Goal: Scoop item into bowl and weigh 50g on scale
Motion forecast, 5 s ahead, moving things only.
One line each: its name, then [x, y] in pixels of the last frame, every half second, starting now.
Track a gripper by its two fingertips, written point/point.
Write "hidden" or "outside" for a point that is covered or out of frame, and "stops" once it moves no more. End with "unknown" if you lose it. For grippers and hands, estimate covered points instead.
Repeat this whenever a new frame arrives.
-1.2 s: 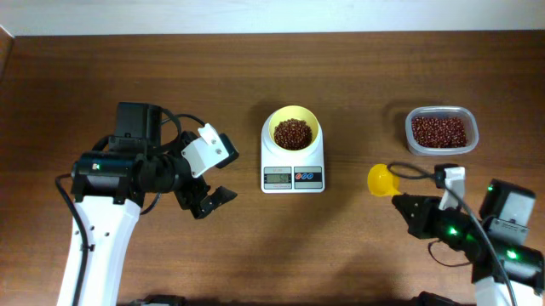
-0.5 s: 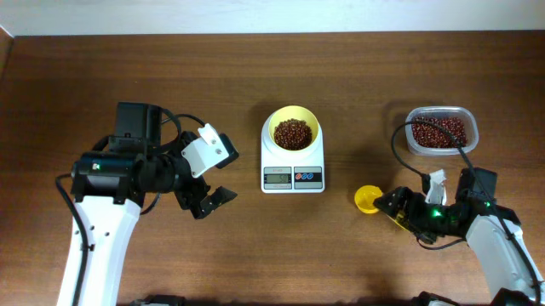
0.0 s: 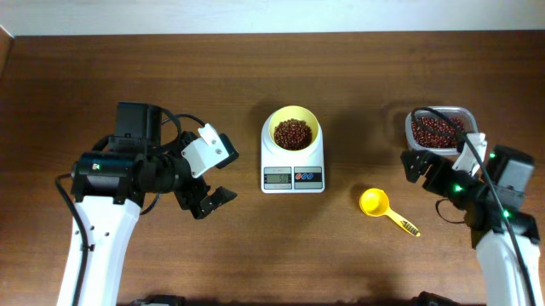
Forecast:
robot's left gripper: [214, 155]/[236, 195] [214, 155]/[236, 195] [214, 155]/[236, 195] [214, 155]/[236, 195] [214, 155]/[235, 195] [214, 155]/[236, 195] [214, 157]/[235, 197] [212, 156]/[244, 200] [180, 182]/[224, 199] [171, 182]/[215, 193] [171, 182]/[215, 193]
robot's right gripper: [403, 154]/[433, 165] [397, 152]/[427, 155] [373, 184]/[413, 178] [369, 196]/[409, 183] [376, 191]/[418, 181] stops

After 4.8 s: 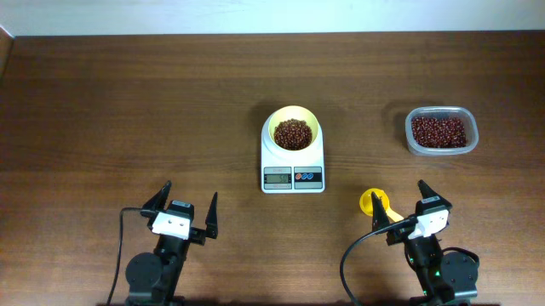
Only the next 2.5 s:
robot's left gripper: [171, 182]/[215, 193] [162, 182]/[208, 190] [153, 186]/[198, 187] stops

